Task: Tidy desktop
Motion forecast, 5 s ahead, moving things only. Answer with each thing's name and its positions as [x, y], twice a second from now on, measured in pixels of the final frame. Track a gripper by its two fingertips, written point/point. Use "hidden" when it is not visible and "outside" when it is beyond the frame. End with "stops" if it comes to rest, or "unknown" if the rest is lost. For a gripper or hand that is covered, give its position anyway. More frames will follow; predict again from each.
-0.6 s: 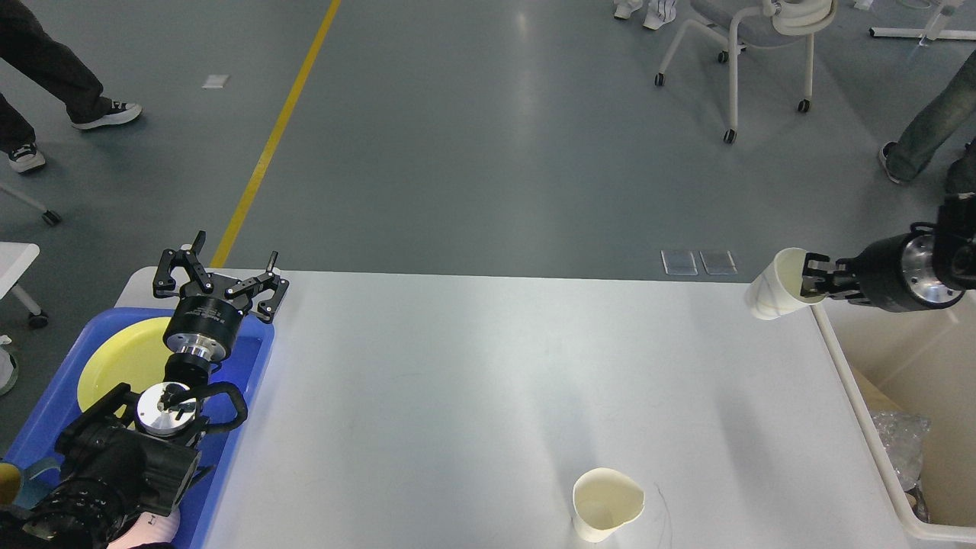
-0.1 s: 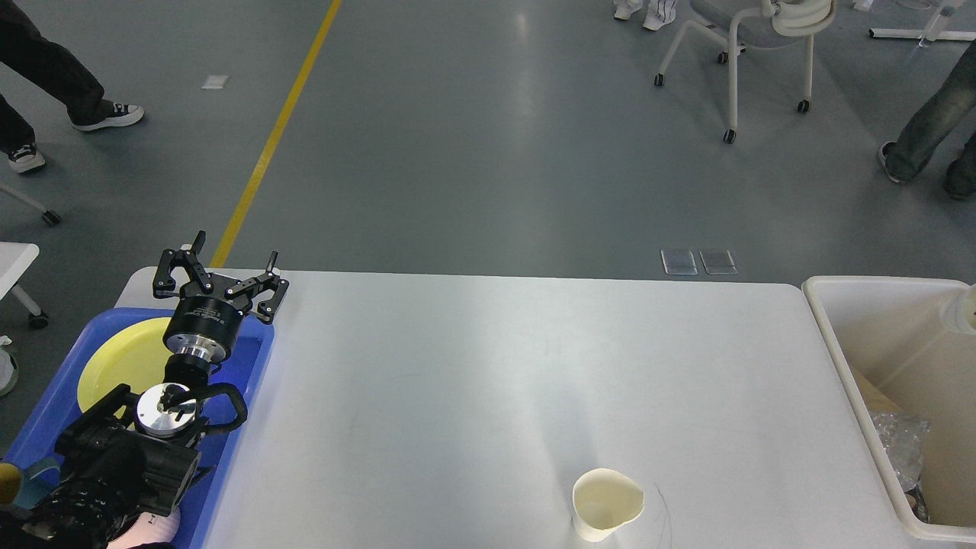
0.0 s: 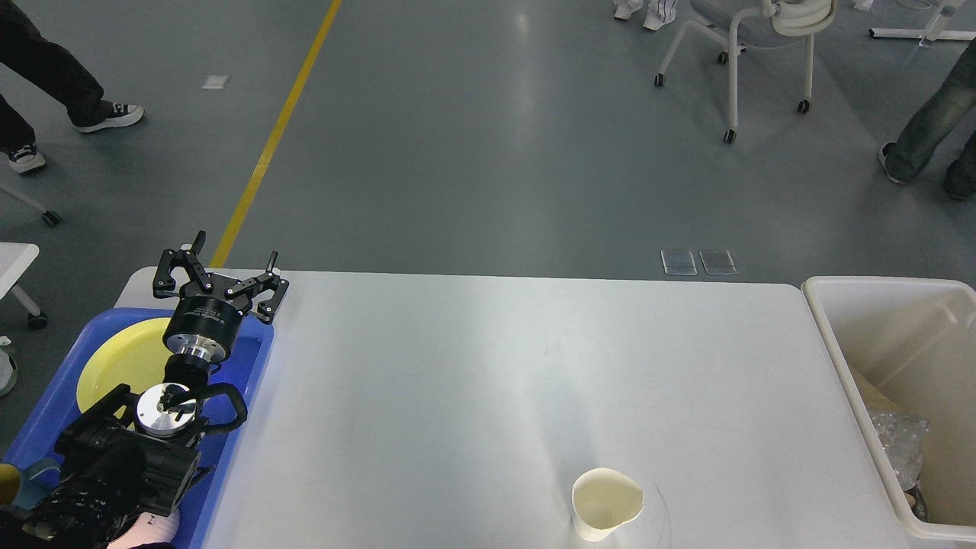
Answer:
white paper cup: [605, 503] [605, 503] [605, 503] [605, 503] [605, 503] [605, 503] [605, 503] [605, 503] [606, 504] [619, 472] [641, 365]
robot's right gripper: outside outside [970, 332]/outside [786, 146]/[837, 175] [635, 186]/[683, 219] [602, 342]/[664, 367] [640, 434]/[701, 468] [610, 501]/[668, 539] [621, 522]/[622, 523] [617, 509]/[617, 509] [663, 373]/[663, 373]

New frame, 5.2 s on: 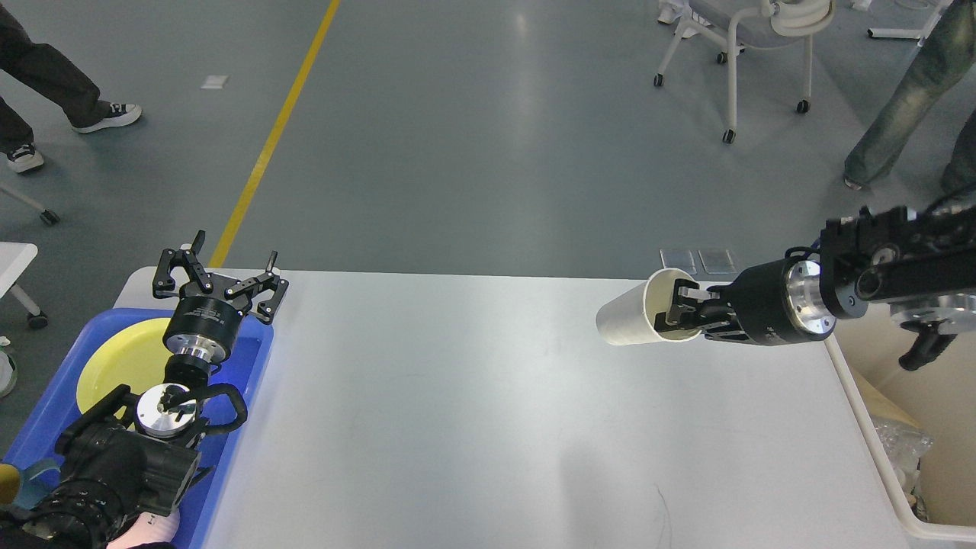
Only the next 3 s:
white paper cup: [648, 310] [635, 249] [869, 226] hidden [965, 381] [911, 434] [895, 442]
robot's right gripper: [652, 320]/[652, 320] [625, 270]/[625, 270] [888, 245]/[888, 245] outside outside outside [959, 245]/[898, 283]

